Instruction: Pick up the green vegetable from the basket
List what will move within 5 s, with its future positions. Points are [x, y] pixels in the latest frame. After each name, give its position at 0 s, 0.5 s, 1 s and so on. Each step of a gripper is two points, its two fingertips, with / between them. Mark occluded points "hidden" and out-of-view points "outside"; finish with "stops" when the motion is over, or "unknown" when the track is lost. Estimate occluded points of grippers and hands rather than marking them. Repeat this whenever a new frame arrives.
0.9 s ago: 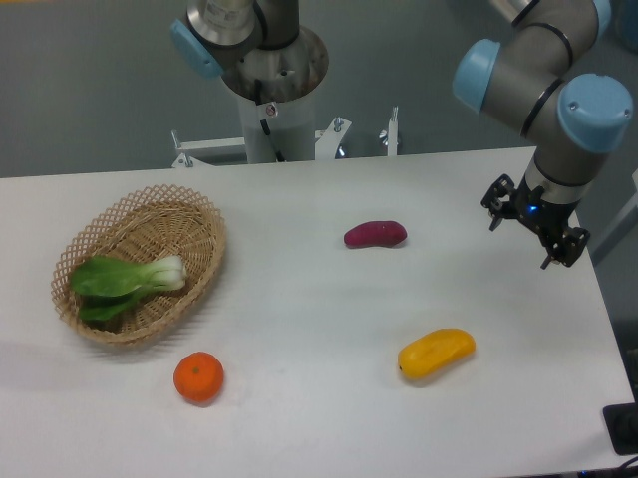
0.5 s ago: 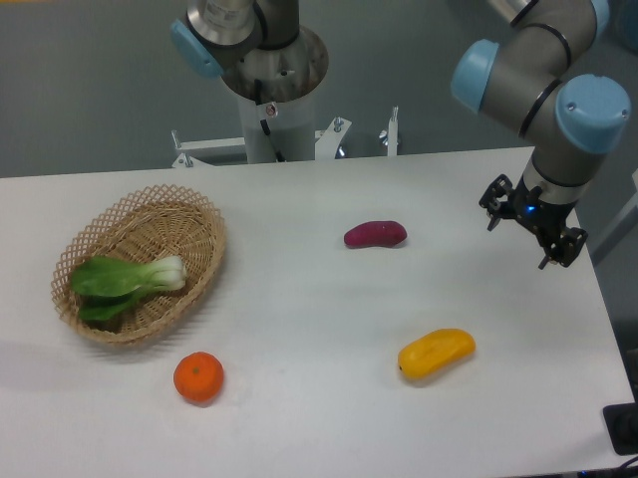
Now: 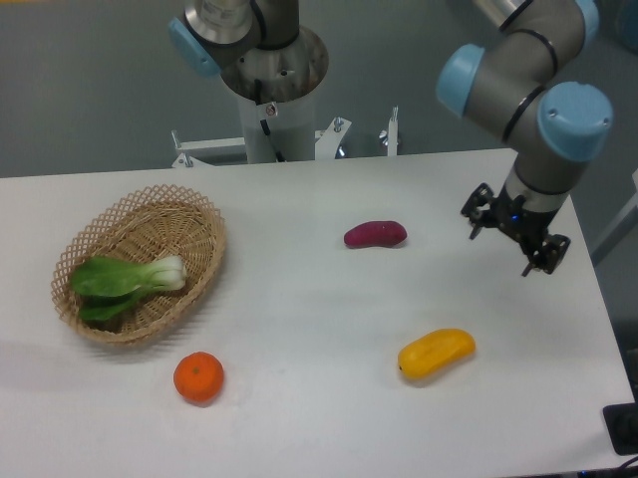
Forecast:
green bok choy: [126, 285] [126, 285] [126, 285] [126, 285] [126, 285] [126, 285] [126, 286] [129, 276] [143, 274] [201, 289] [325, 300]
gripper: [525, 270]/[478, 236] [442, 282]/[397, 248] [318, 299]/[277, 262] [207, 303]/[174, 262] [155, 309]/[119, 269] [143, 313]/[106, 274] [137, 312]/[101, 274] [114, 290]/[111, 287] [110, 282]/[110, 281] [167, 308]/[166, 307] [297, 327]/[296, 327]

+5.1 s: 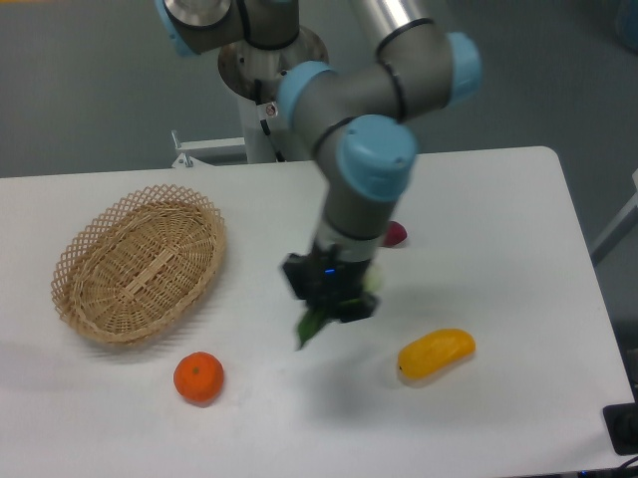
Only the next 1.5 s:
green bok choy: [339, 301] [445, 277] [495, 271] [521, 269]
gripper: [318, 323]/[316, 323] [421, 296]/[417, 294] [491, 285]/[487, 282] [510, 285]/[504, 283]

